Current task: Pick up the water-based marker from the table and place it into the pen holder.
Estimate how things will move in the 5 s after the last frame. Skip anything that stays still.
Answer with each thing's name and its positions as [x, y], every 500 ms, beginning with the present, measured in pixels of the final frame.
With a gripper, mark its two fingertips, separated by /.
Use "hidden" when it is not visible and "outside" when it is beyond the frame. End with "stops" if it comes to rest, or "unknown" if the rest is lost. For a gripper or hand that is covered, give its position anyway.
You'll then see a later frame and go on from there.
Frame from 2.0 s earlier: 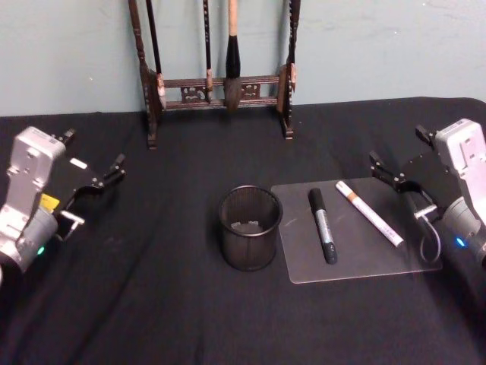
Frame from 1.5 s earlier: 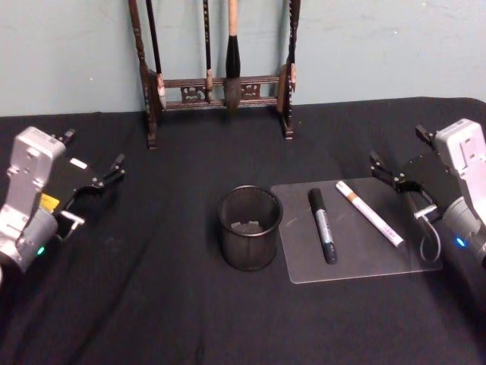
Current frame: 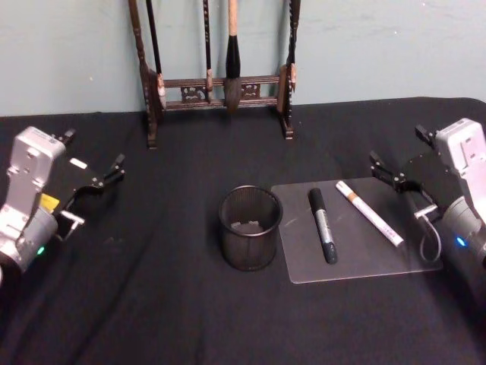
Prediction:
robot's right gripper: [375, 159]/[419, 134] [358, 174]/[396, 147] [355, 198]/[388, 172] [351, 216]/[383, 191] [349, 221]/[380, 195] [348, 224]/[378, 198] stops

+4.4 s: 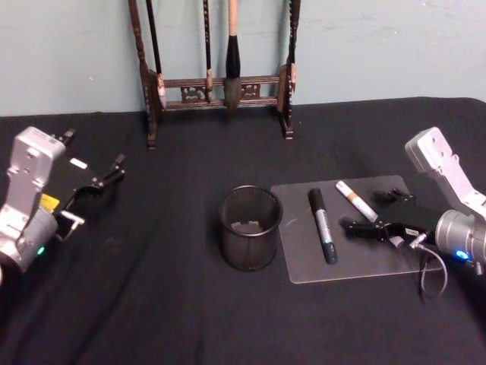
white marker with orange band: [370, 214] [370, 214] [370, 214] [367, 215] [362, 198] [356, 170] [331, 155] [278, 158] [246, 171] [235, 175] [231, 181]
robot's right gripper: [348, 225]/[378, 199] [348, 226]/[378, 201] [350, 224]/[375, 203] [357, 218]/[368, 208] [361, 216]/[366, 211] [358, 199]/[364, 194] [332, 145]/[338, 140] [269, 154]/[275, 148] [246, 177]/[252, 170] [234, 178]/[240, 172] [230, 187]/[235, 181]

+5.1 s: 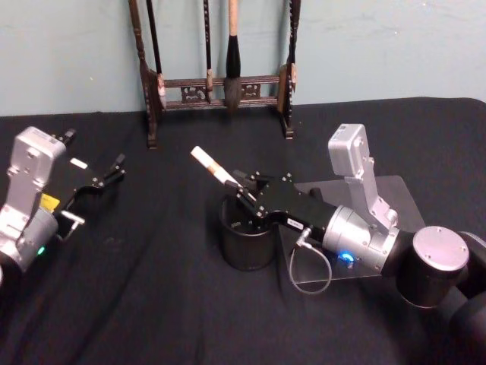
white marker with orange band: [230, 182] [243, 213] stops
robot's right gripper: [230, 187]/[235, 181] [225, 190]/[238, 176] [218, 199]/[245, 168] [240, 154]/[274, 120] [312, 148]/[352, 124] [315, 197]/[351, 174] [303, 211]/[338, 190] [299, 215]/[334, 193] [299, 218]/[333, 197] [298, 221]/[333, 200] [300, 219]/[330, 201]

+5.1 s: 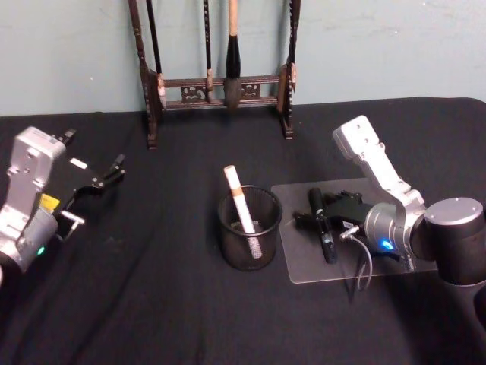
white marker with orange band: [243, 212] [243, 212] [243, 212] [243, 212] [243, 212] [243, 212] [243, 212] [247, 211] stops
black marker: [323, 226] [323, 222] [312, 197] [301, 172] [290, 148] [254, 160] [241, 173] [241, 189] [240, 206] [245, 217] [258, 220]
robot's right gripper: [301, 218]/[329, 201] [309, 213]/[321, 206] [309, 208]/[318, 203] [300, 162]/[309, 156] [274, 130]/[284, 124] [238, 144]/[247, 137] [225, 157]/[234, 150] [223, 161]/[232, 155] [223, 162]/[232, 156] [214, 167]/[238, 150] [209, 169]/[245, 144]

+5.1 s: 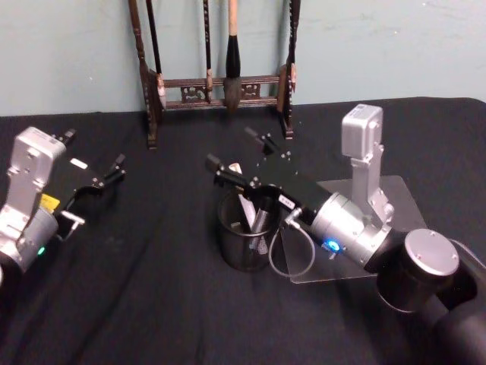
robot's right gripper: [210, 165]/[246, 139] [243, 115]/[282, 91] [327, 116]/[371, 98] [334, 167]/[376, 148] stops

